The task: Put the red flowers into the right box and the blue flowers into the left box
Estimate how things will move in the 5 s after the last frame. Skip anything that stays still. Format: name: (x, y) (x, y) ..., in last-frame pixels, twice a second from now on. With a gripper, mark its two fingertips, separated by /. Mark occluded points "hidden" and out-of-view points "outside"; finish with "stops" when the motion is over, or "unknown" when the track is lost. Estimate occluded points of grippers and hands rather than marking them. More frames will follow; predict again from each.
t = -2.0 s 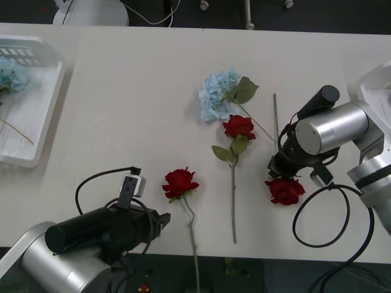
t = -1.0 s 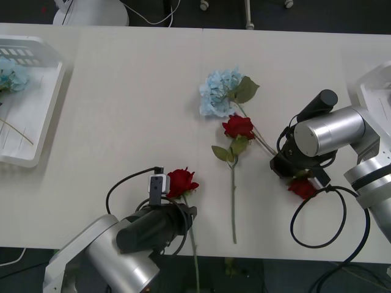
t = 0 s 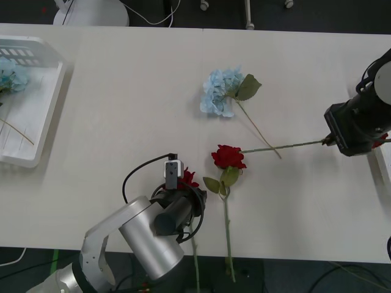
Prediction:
red rose: (342, 140) (377, 70) hidden hidden hidden (383, 106) (383, 106) hidden hidden (383, 106) hidden
red rose: (184, 201) (185, 201) (175, 200) (163, 188) (151, 132) (157, 98) (175, 77) (198, 66) (225, 62) stops
robot's left gripper: (205, 194)/(175, 196) (193, 199)/(167, 197) (178, 200)/(172, 199) (169, 192)/(169, 192) (155, 135)/(155, 135) (161, 97)/(160, 97) (182, 81)/(181, 81) (221, 65)/(221, 65) (239, 62)/(239, 63) stops
robot's right gripper: (328, 142)/(328, 143) (386, 95)/(387, 95) outside outside outside outside outside (339, 111)/(353, 105) (314, 142)/(322, 126) (274, 158)/(281, 140) (264, 162)/(266, 157)

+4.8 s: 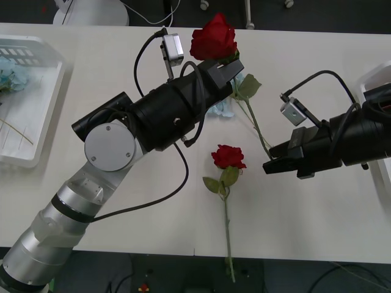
red rose: (225, 62) (224, 62) (245, 60) (310, 54) hidden hidden hidden hidden hidden hidden hidden
robot's left gripper: (240, 62)/(239, 63) (240, 62)/(239, 63) (235, 62)/(218, 75) (138, 84)/(121, 91) (109, 106)/(85, 95) (101, 113)/(75, 96) (105, 113)/(79, 96) (128, 125)/(107, 108) (127, 123)/(107, 106) (127, 120)/(107, 104) (127, 119)/(107, 103)
robot's right gripper: (265, 166)/(269, 154) (263, 159)/(263, 159) (266, 153)/(266, 153) (339, 126)/(340, 125) outside outside outside outside (303, 115)/(329, 107) (240, 116)/(266, 108) (232, 118)/(258, 110)

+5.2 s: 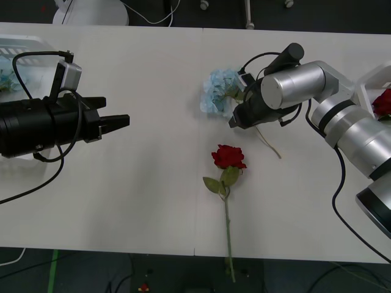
blue hydrangea: (232, 97) (231, 97) (228, 83) (206, 43) (150, 27) (108, 22) (100, 22) (78, 19) (57, 16) (28, 22) (8, 45)
robot's left gripper: (127, 118)/(106, 102) (126, 118)/(106, 102) (126, 116)/(106, 102) (126, 126)/(108, 114) (166, 130)/(146, 123) (173, 125)/(151, 120) (157, 112)/(153, 111) (154, 110)/(154, 110) (118, 104)/(118, 104) (44, 80)/(44, 80) outside
robot's right gripper: (231, 123)/(257, 114) (239, 121)/(246, 118) (240, 110)/(240, 110) (224, 75)/(224, 75) (161, 54)/(162, 54) (117, 59)/(117, 59) (117, 59)/(117, 59) (115, 58)/(122, 57) (118, 59)/(145, 55) (185, 95)/(212, 95) (222, 144)/(257, 141)

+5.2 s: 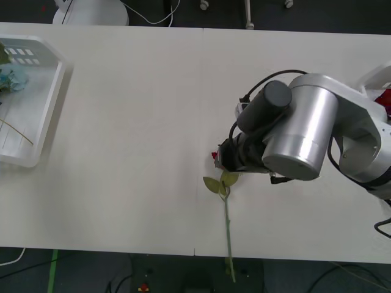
red rose with leaves: (226, 184) (226, 184) (226, 184) (226, 184) (225, 184) (223, 184) (255, 153) (309, 100) (364, 48) hidden hidden
blue hydrangea: (3, 58) (5, 107) (31, 105) (58, 103) (58, 103) (58, 103) (58, 103) (58, 103) (58, 103) (55, 102) (51, 100)
robot's left gripper: outside outside outside (21, 76)/(6, 93) (77, 106)/(66, 95) (96, 141)/(96, 112) (102, 146)/(103, 112) (94, 144)/(88, 117) (100, 142)/(96, 114) (126, 144)/(121, 110) (129, 140)/(123, 106)
robot's right gripper: (219, 161)/(254, 160) (205, 171)/(239, 176) (212, 178)/(243, 182) (211, 180)/(242, 181) (209, 181)/(239, 181) (221, 182)/(225, 182) (220, 174)/(220, 174) (269, 110)/(269, 110) (389, 37)/(389, 37) outside outside

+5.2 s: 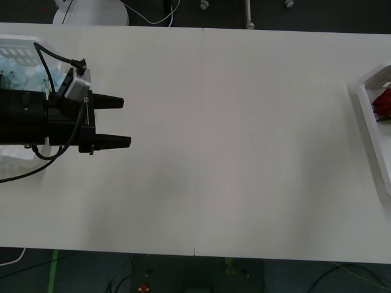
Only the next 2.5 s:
robot's right gripper: outside outside (377, 73)/outside (306, 97)/(312, 71) (301, 113)/(299, 80) (294, 111)/(293, 77)

